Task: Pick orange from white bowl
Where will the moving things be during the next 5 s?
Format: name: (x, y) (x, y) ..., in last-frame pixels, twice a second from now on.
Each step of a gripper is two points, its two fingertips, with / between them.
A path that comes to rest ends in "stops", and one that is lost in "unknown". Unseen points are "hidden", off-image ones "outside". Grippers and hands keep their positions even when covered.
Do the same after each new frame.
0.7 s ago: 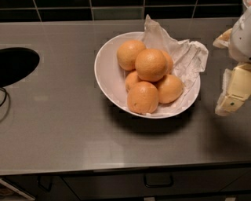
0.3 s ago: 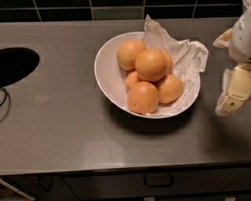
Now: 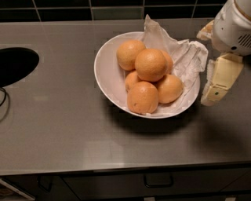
robot gripper with beige fingers: (206, 102)/(199, 36) (197, 96)/(189, 31) (190, 90)/(187, 29) (175, 84)/(185, 29) (166, 80)/(181, 30) (157, 80)/(174, 31) (150, 81)/(168, 34) (146, 83)/(166, 37) (144, 86)/(167, 42) (135, 87)/(161, 47) (133, 85)/(159, 48)

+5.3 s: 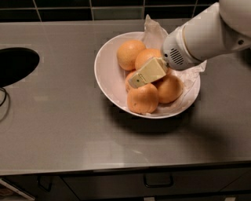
orange: (151, 65) (151, 65) (151, 65) (151, 65) (151, 65) (151, 65) (151, 65) (150, 65) (150, 65) (155, 55) (166, 44)
robot gripper with beige fingers: (132, 83)/(157, 49) (131, 82)/(156, 49) (129, 80)/(155, 50) (128, 77)/(153, 50) (127, 77)/(151, 51) (127, 77)/(150, 53) (131, 75)/(151, 56) (133, 74)/(152, 57) (134, 73)/(152, 57) (137, 65)/(156, 47) (148, 53)/(167, 36)

